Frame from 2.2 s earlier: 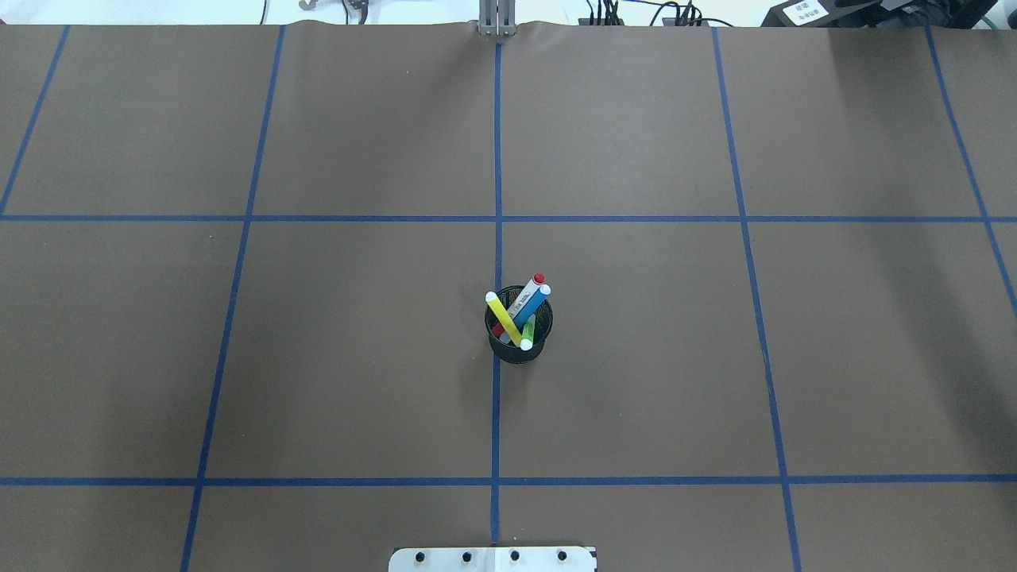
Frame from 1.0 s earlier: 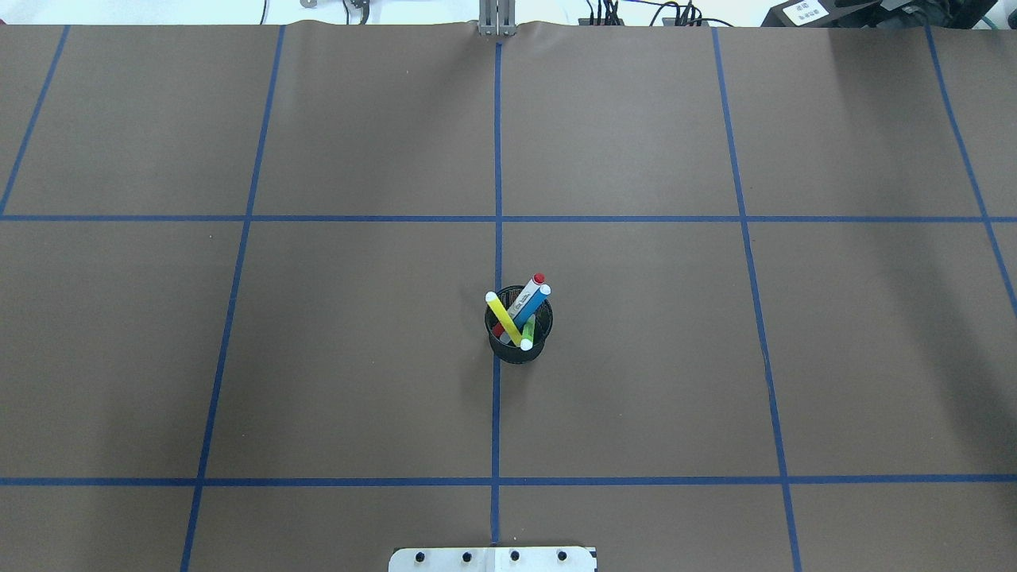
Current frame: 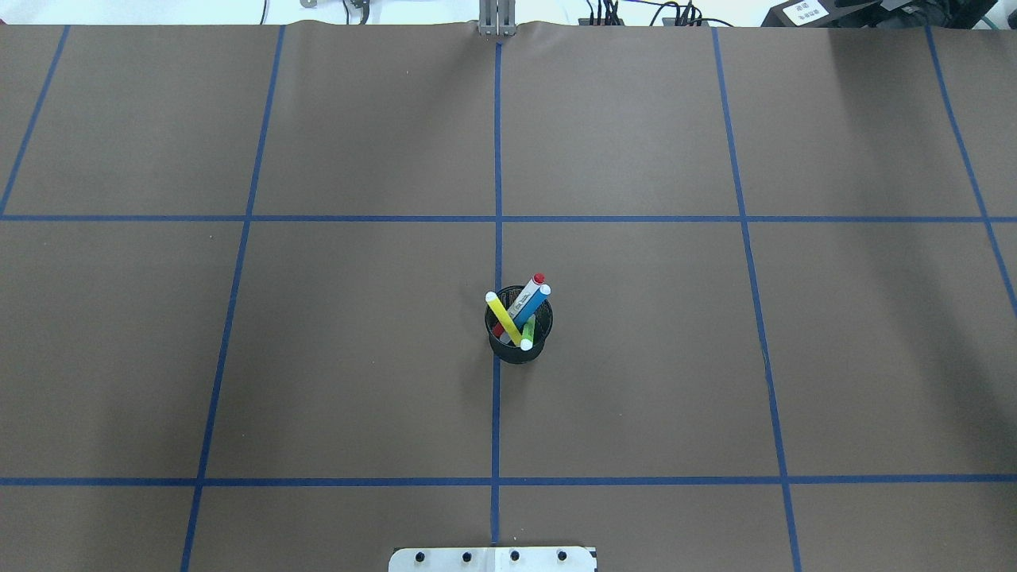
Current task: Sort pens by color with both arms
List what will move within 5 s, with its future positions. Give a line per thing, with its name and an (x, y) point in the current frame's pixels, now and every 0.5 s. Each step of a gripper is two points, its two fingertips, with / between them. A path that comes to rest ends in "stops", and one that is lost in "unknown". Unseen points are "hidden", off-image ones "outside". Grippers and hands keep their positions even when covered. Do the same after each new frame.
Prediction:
robot's right gripper: outside outside (999, 215)/outside (881, 229)/(916, 212) (763, 251)/(797, 232) (623, 306)/(662, 282) (544, 326)/(581, 301) (527, 311)/(560, 287) (531, 304)/(560, 283) (536, 305)/(559, 288) (542, 303)/(551, 296)

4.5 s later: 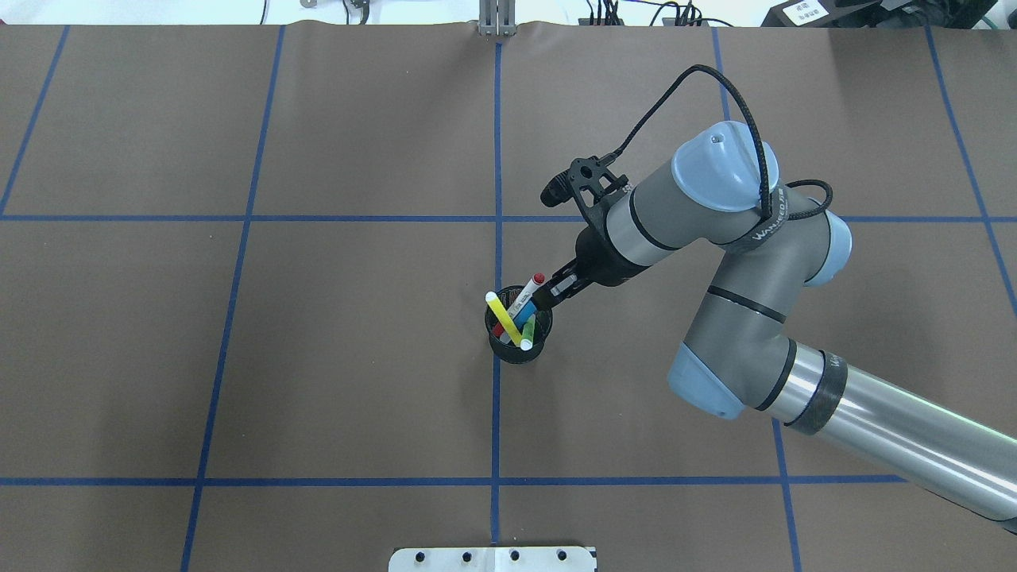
blue pen: (526, 311) (523, 310) (523, 311) (524, 311) (524, 311) (524, 311) (524, 311) (525, 311) (529, 310) (538, 304) (554, 283)
robot's right gripper: (536, 305)/(559, 289) (542, 303)/(550, 297) (544, 300)/(545, 299) (550, 299)/(550, 299) (545, 300)/(557, 291) (535, 306)/(573, 276) (531, 313)/(567, 281) (528, 309)/(553, 286) (535, 303)/(543, 296) (539, 300)/(547, 292) (568, 287)/(576, 280)

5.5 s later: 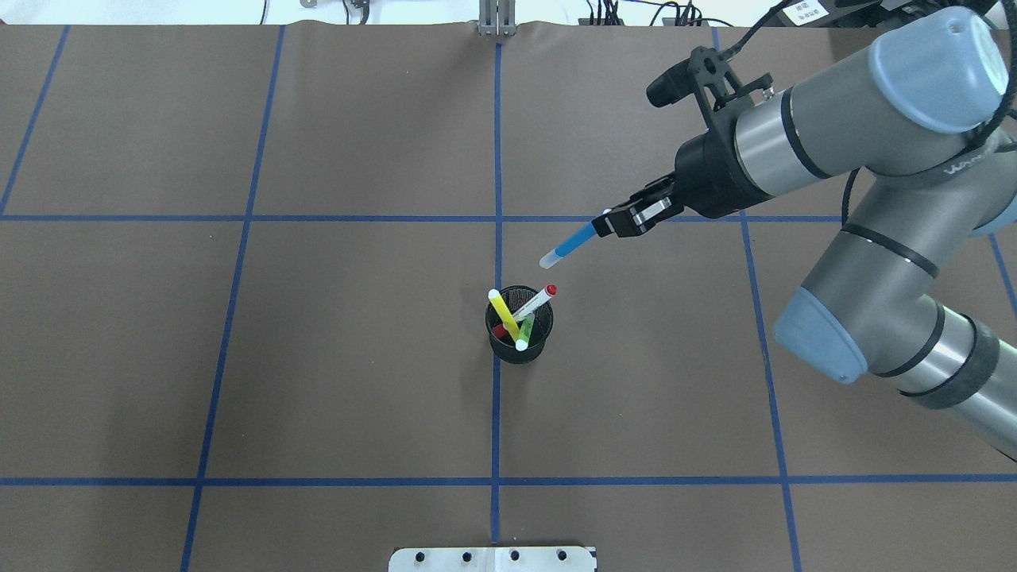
blue pen: (583, 235) (608, 166) (604, 151) (606, 163) (623, 175) (625, 183) (607, 186) (570, 189) (543, 191) stops
robot's left gripper: outside outside outside outside outside outside outside outside outside (78, 191)/(151, 182) (260, 247)/(335, 233)
robot's right gripper: (596, 231)/(604, 225) (621, 156)/(632, 151) (598, 154)/(610, 153) (604, 168)/(616, 170) (616, 176)/(627, 179) (621, 185)/(632, 187) (615, 182)/(631, 186) (607, 176)/(628, 181) (625, 164)/(681, 181) (723, 158)/(780, 175) (827, 174)/(883, 183)

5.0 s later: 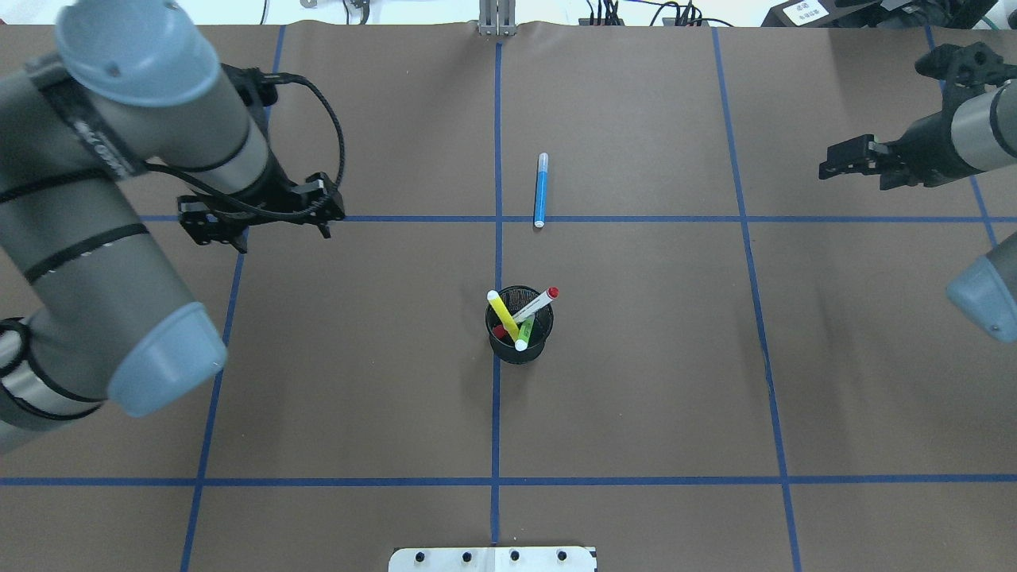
white marker with red cap: (528, 311) hidden hidden hidden (527, 311) (526, 311) (526, 311) (524, 308) hidden hidden (493, 141)
robot's left gripper: (247, 242)/(323, 229) (418, 247)/(487, 232) (496, 257)/(555, 249) (513, 285)/(565, 281) (526, 303)/(560, 300) (537, 302)/(549, 301) (538, 301)/(550, 300) (532, 280)/(546, 279) (494, 232)/(509, 230) (490, 167)/(504, 165) (481, 120)/(492, 117)
robot's right gripper: (820, 172)/(877, 182) (872, 190)/(927, 197) (882, 199)/(938, 205) (884, 202)/(940, 208) (886, 204)/(941, 209) (887, 205)/(942, 209) (889, 206)/(945, 210) (889, 205)/(944, 209) (887, 202)/(942, 207) (885, 197)/(940, 201) (885, 194)/(941, 198)

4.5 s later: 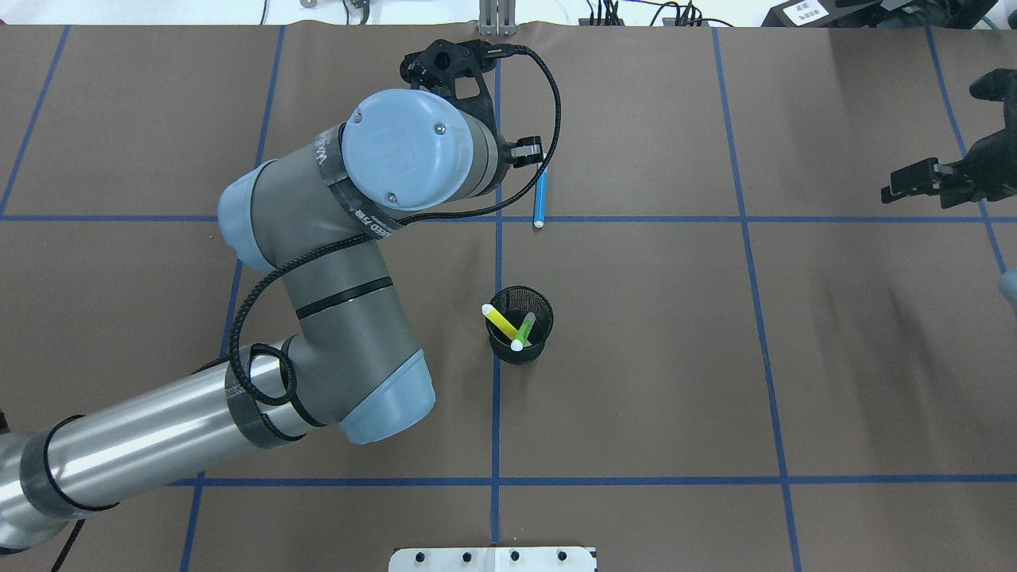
white marker with red cap: hidden (493, 141) (492, 156) (503, 166) (513, 175) hidden (512, 175) stops
robot's left gripper: (490, 161)/(503, 158) (480, 119)/(492, 117) (484, 131)/(495, 128) (490, 144)/(502, 142) (482, 155)/(516, 150) (466, 142)/(526, 137) (354, 139)/(417, 141) (208, 155)/(271, 161) (126, 154)/(189, 169) (115, 154)/(178, 169) (116, 154)/(178, 168)
robot's right gripper: (885, 197)/(940, 201) (885, 194)/(941, 197) (886, 192)/(942, 195) (886, 191)/(942, 195) (885, 191)/(942, 194) (863, 165)/(919, 172) (769, 140)/(822, 162) (642, 197)/(700, 225) (537, 285)/(602, 300) (505, 327)/(562, 327) (502, 346)/(550, 340)

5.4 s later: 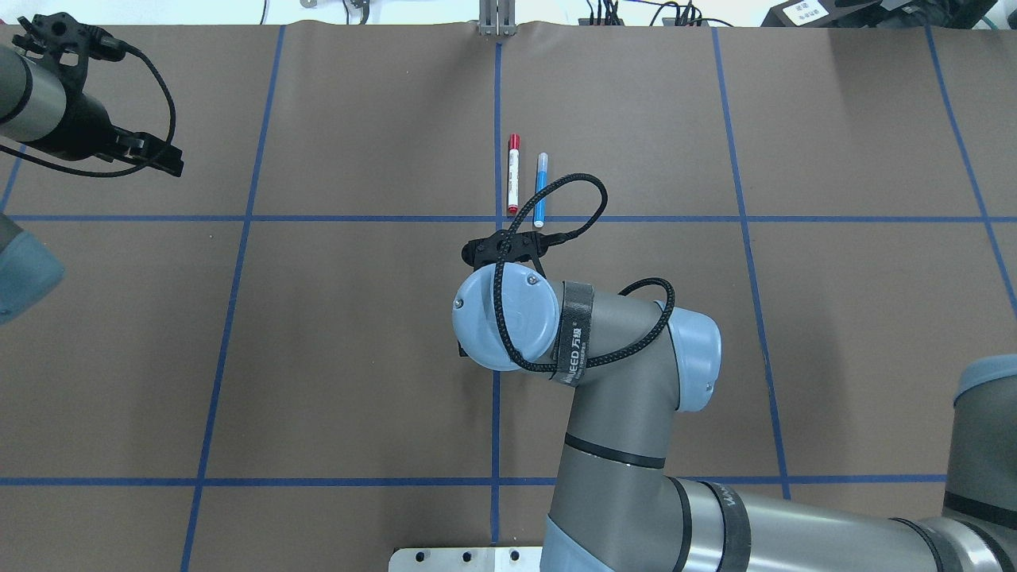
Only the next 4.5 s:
green pen: hidden hidden hidden hidden hidden hidden (464, 141) (465, 147) (467, 154) (472, 161)
robot's right gripper: (512, 343)/(539, 338) (511, 345)/(534, 339) (519, 341)/(531, 338) (524, 293)/(539, 289) (513, 218)/(528, 214) (457, 158)/(470, 155) (455, 141)/(467, 139) (460, 149)/(471, 147) (460, 155)/(471, 152) (465, 157)/(476, 154)

